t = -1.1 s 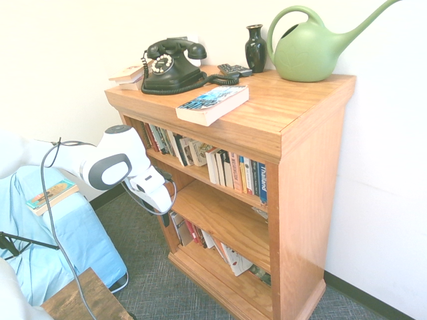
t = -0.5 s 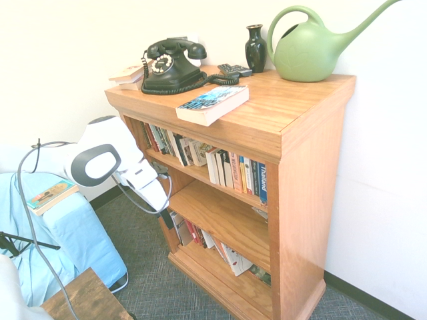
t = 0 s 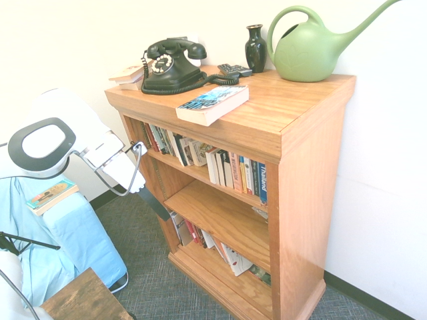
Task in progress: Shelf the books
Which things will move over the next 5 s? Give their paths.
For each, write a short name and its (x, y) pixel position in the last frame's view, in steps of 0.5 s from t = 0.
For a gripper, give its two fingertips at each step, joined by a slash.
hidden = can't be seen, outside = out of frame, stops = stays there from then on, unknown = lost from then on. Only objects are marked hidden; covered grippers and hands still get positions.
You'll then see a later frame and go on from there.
blue Darwin's Radio paperback book: (213, 105) (213, 105) (213, 105) (213, 105) (213, 105) (213, 105) (213, 105) (213, 105) (214, 104) (193, 104) (153, 132)
white robot gripper with black fingers: (168, 219)/(165, 218) (180, 173)/(177, 185) (177, 133)/(179, 156) (190, 113)/(195, 139) (193, 103)/(200, 131) (199, 100)/(205, 129) (206, 97)/(212, 125) (210, 103)/(215, 123) (211, 108)/(214, 120) (189, 118)/(191, 125) (150, 156)/(152, 155)

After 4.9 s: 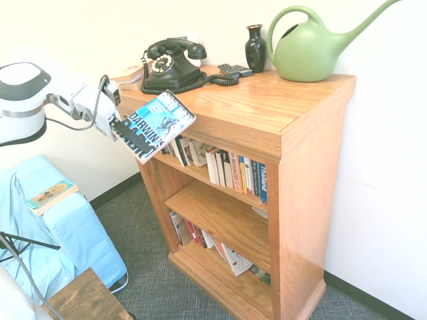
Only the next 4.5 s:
blue Darwin's Radio paperback book: (154, 127) (138, 175) (163, 183) (176, 176) (182, 164) (188, 160) (192, 158) (196, 154) (199, 152) (202, 151)
white robot gripper with black fingers: (152, 151)/(153, 151) (135, 200)/(135, 196) (159, 205)/(158, 201) (175, 196)/(172, 191) (182, 181)/(179, 177) (189, 176)/(185, 173) (194, 173)/(190, 170) (197, 168)/(193, 166) (199, 165)/(195, 163) (202, 164)/(197, 161)

